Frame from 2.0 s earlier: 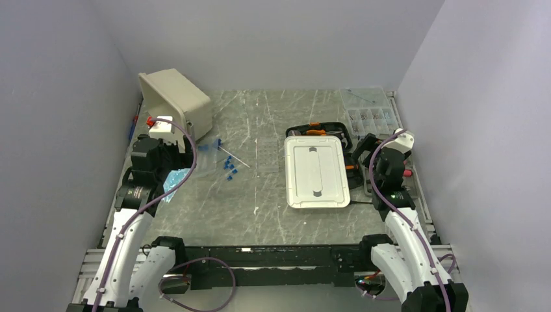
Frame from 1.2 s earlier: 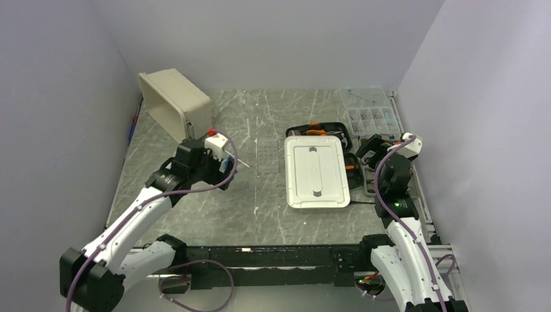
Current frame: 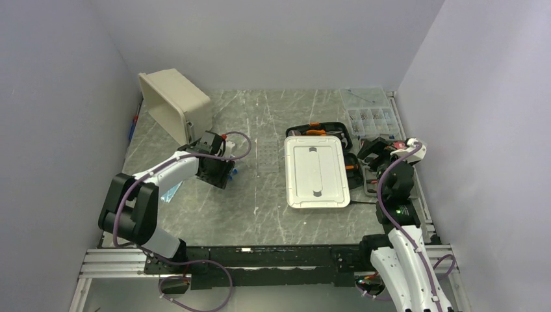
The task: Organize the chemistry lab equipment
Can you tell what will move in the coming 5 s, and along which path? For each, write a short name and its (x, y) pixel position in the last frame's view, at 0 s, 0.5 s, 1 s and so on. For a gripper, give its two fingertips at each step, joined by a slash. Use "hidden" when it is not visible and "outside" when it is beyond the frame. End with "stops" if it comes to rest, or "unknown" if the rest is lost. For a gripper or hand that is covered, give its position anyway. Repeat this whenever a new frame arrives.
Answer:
blue-capped test tube: (223, 184) (223, 184) (225, 184) (227, 184) (237, 179) (252, 176) (257, 175) (257, 175) (257, 175) (257, 175) hidden
robot's left gripper: (212, 182)/(225, 187) (215, 186)/(223, 189) (218, 189)/(224, 191) (220, 190)/(222, 191) (235, 184)/(236, 185) (248, 185)/(249, 187) (251, 188)/(252, 189) (250, 188)/(252, 189) (250, 187)/(251, 189) (248, 186)/(252, 190) (218, 159)/(238, 170)
robot's right gripper: (367, 140)/(391, 151) (367, 140)/(391, 151) (367, 140)/(391, 151) (368, 140)/(391, 151) (347, 139)/(369, 145) (278, 165)/(288, 165) (260, 170)/(265, 169) (256, 174)/(261, 173) (254, 176)/(257, 175) (254, 177)/(256, 176) (277, 160)/(280, 159)

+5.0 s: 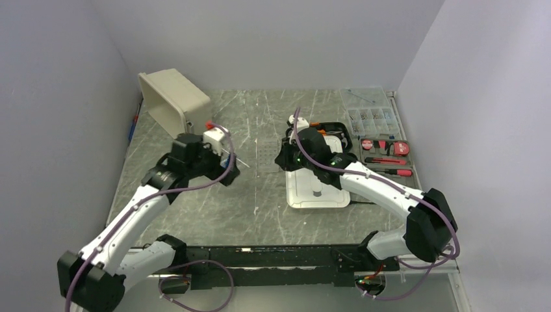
robot's left gripper: (220, 161)/(240, 172) (205, 157)/(228, 164) (207, 157)/(229, 165) (207, 159)/(230, 167) (207, 160)/(230, 167) (207, 160)/(230, 168) (208, 160)/(230, 168) (208, 161)/(231, 169) (210, 162)/(232, 170) (215, 177)/(234, 184) (216, 181)/(230, 186)
robot's right gripper: (276, 161)/(279, 160) (275, 153)/(278, 152) (273, 154)/(276, 153) (274, 156)/(277, 155) (274, 158)/(277, 156) (274, 158)/(277, 157) (274, 157)/(276, 156) (273, 157)/(278, 156) (271, 159)/(284, 154) (290, 148)/(305, 145) (320, 146)/(336, 145)

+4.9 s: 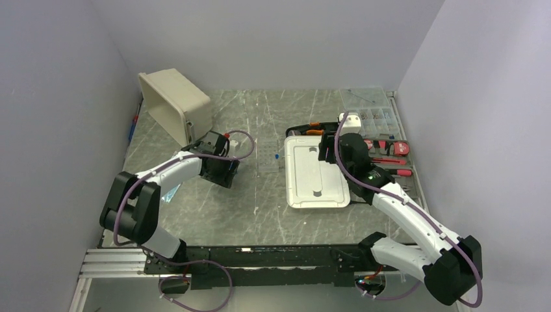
blue-capped test tube: (228, 177) (228, 177) (228, 177) (229, 177) (236, 177) (251, 174) (256, 174) (258, 174) (258, 174) (263, 168) hidden
robot's left gripper: (217, 181)/(230, 186) (217, 181)/(226, 184) (219, 181)/(226, 184) (222, 181)/(227, 183) (231, 185)/(232, 186) (246, 183)/(247, 184) (254, 184)/(255, 185) (255, 185)/(256, 186) (255, 185)/(256, 186) (243, 170)/(257, 187) (209, 152)/(232, 162)
robot's right gripper: (320, 144)/(336, 143) (318, 147)/(334, 146) (318, 147)/(333, 146) (318, 148)/(334, 146) (316, 148)/(332, 147) (292, 159)/(306, 156) (268, 168)/(276, 165) (265, 171)/(270, 170) (264, 173)/(266, 172) (268, 168)/(270, 167) (268, 154)/(271, 153)

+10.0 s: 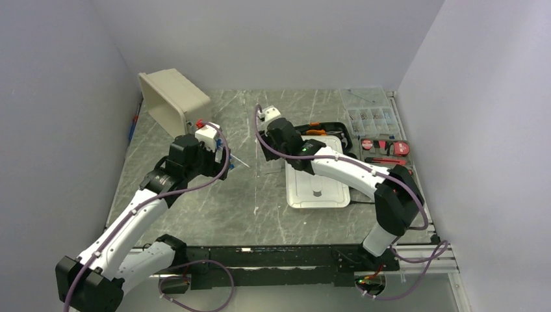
blue-capped test tube: (225, 172) hidden hidden hidden (225, 172) (226, 172) (230, 174) (237, 168) (250, 166) stops
robot's left gripper: (207, 155)/(230, 164) (219, 169)/(233, 175) (223, 173)/(233, 177) (220, 174)/(228, 177) (220, 175)/(228, 177) (221, 177)/(226, 179) (224, 178)/(225, 178) (234, 175)/(235, 176) (249, 173)/(250, 173) (254, 175)/(254, 176) (254, 176)/(255, 177)
robot's right gripper: (264, 149)/(273, 144) (296, 141)/(306, 139) (309, 146)/(319, 144) (310, 146)/(320, 144) (310, 147)/(321, 145) (311, 147)/(321, 145) (312, 147)/(322, 145) (306, 150)/(315, 148) (271, 161)/(277, 159) (259, 161)/(265, 159) (258, 163)/(262, 161)

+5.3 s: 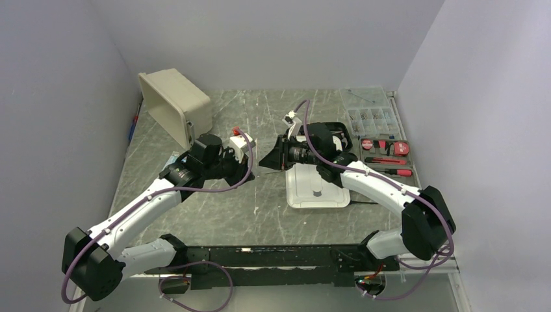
robot's left gripper: (254, 176)/(254, 177) (243, 167)/(259, 182) (216, 152)/(238, 162) stops
robot's right gripper: (259, 163)/(261, 162) (263, 163)/(265, 162) (267, 149)/(270, 147) (264, 152)/(266, 151) (263, 153)/(266, 151) (262, 153)/(264, 151) (262, 154)/(265, 152) (264, 155)/(267, 154) stops

